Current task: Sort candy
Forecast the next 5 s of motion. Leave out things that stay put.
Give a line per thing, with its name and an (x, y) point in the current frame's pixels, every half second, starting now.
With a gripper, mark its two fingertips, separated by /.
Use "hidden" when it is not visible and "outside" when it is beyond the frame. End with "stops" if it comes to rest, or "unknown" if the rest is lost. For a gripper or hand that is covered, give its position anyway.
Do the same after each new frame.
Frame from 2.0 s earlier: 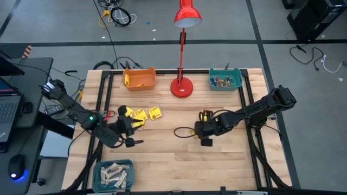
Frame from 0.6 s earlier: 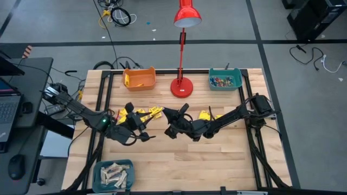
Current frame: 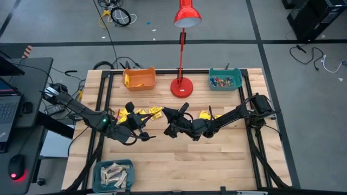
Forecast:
yellow candy packet: (156, 112) (154, 104) (142, 80) (140, 76) (139, 75) (137, 76) (136, 78) stops
robot's left gripper: (153, 114)/(153, 114) (150, 107)/(150, 107) (137, 84)/(137, 84) (138, 79)/(138, 79) (136, 77)/(136, 77) (133, 79)/(133, 79) (133, 80)/(133, 81) (132, 79)/(133, 81) (134, 66)/(135, 68) (126, 75)/(126, 78) (129, 85)/(130, 87)
robot's right gripper: (162, 108)/(162, 108) (173, 98)/(174, 97) (183, 94)/(185, 93) (191, 94)/(193, 92) (191, 94)/(193, 92) (191, 94)/(193, 92) (190, 95)/(192, 93) (190, 94)/(193, 92) (185, 89)/(187, 88) (169, 105)/(169, 104) (187, 117)/(188, 117)

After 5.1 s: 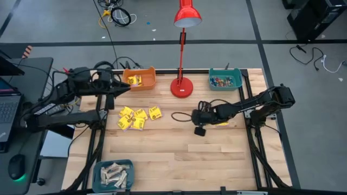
yellow candy packet: hidden hidden hidden hidden (206, 115) hidden (173, 122) (169, 124) stops
robot's left gripper: (131, 85)/(131, 88) (133, 86)/(133, 89) (133, 87)/(134, 89) (133, 87)/(134, 89) (133, 87)/(134, 89) (139, 95)/(139, 98) (145, 104)/(144, 107) (152, 113)/(151, 116) (160, 115)/(159, 118) (163, 120)/(161, 123) (163, 121)/(160, 126)
robot's right gripper: (195, 119)/(195, 118) (207, 124)/(207, 122) (203, 123)/(203, 119) (203, 123)/(204, 119) (203, 122)/(203, 121) (192, 121)/(192, 121) (174, 125)/(174, 125) stops

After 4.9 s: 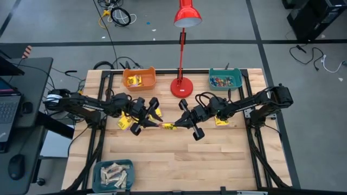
yellow candy packet: (168, 126) (166, 125) (163, 123) (161, 122) (153, 93) (147, 87) (141, 81) (137, 80) stops
robot's left gripper: (162, 121)/(160, 126) (162, 122)/(158, 127) (164, 116)/(161, 121) (158, 119)/(157, 119) (148, 94)/(148, 94) (140, 78)/(140, 78) (138, 77)/(138, 77) (136, 77)/(136, 78) (132, 77)/(135, 78) (135, 74)/(138, 76) (138, 85)/(140, 89)
robot's right gripper: (173, 125)/(173, 125) (173, 125)/(173, 125) (171, 121)/(171, 121) (171, 120)/(171, 119) (170, 119)/(169, 117) (169, 117)/(168, 115) (169, 119)/(168, 117) (169, 120)/(168, 118) (169, 120)/(168, 118) (180, 109)/(180, 108) (204, 115)/(205, 114)

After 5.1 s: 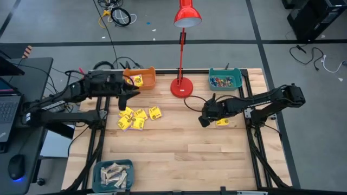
yellow candy packet: (222, 120) (222, 120) (222, 120) hidden hidden (174, 127) (169, 129) (164, 129) (162, 127) (160, 125) (159, 123)
robot's left gripper: (139, 88)/(140, 92) (141, 94)/(142, 99) (142, 97)/(143, 101) (144, 97)/(145, 101) (146, 101)/(146, 106) (149, 114)/(147, 119) (153, 119)/(150, 125) (156, 120)/(153, 126) (154, 118)/(152, 124) (159, 120)/(157, 126) (158, 122)/(157, 123)
robot's right gripper: (208, 117)/(209, 116) (218, 122)/(220, 121) (215, 123)/(219, 121) (217, 123)/(217, 122) (199, 123)/(199, 123) (177, 132)/(177, 132) (176, 133)/(176, 133) (171, 134)/(171, 134) (169, 129)/(169, 129) (168, 128)/(168, 128) (166, 125)/(166, 125)

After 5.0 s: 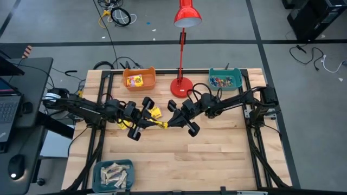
yellow candy packet: (159, 123) (152, 126) (150, 93) (139, 76) (141, 76) (142, 77) stops
robot's left gripper: (158, 122)/(157, 123) (151, 123)/(150, 124) (147, 94)/(147, 94) (138, 75)/(138, 75) (143, 73)/(143, 73) (142, 76)/(142, 76) (140, 76)/(141, 77) (139, 75)/(141, 76) (141, 67)/(142, 69) (136, 79)/(137, 82) (142, 95)/(143, 99)
robot's right gripper: (166, 125)/(166, 125) (167, 122)/(166, 121) (173, 120)/(173, 120) (170, 117)/(170, 117) (170, 119)/(170, 119) (170, 120)/(170, 120) (170, 120)/(170, 120) (170, 120)/(170, 120) (169, 113)/(169, 113) (167, 111)/(167, 111) (165, 110)/(165, 110)

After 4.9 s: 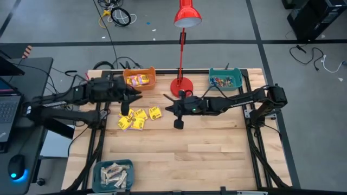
yellow candy packet: (155, 113) (155, 113) (155, 113) (155, 113) (155, 113) (155, 113) (155, 113) (153, 115) (147, 122) (144, 126) (143, 126)
robot's left gripper: (141, 92)/(142, 96) (141, 103)/(142, 107) (140, 107)/(141, 112) (136, 111)/(138, 115) (137, 113)/(139, 118) (137, 113)/(138, 118) (137, 114)/(139, 118) (138, 114)/(139, 118) (139, 116)/(140, 120) (140, 126)/(141, 130) (141, 125)/(142, 130)
robot's right gripper: (165, 110)/(165, 110) (162, 113)/(162, 113) (158, 117)/(158, 117) (156, 120)/(156, 117) (156, 120)/(156, 115) (157, 120)/(157, 115) (157, 119)/(157, 117) (156, 119)/(156, 119) (151, 126)/(151, 126) stops

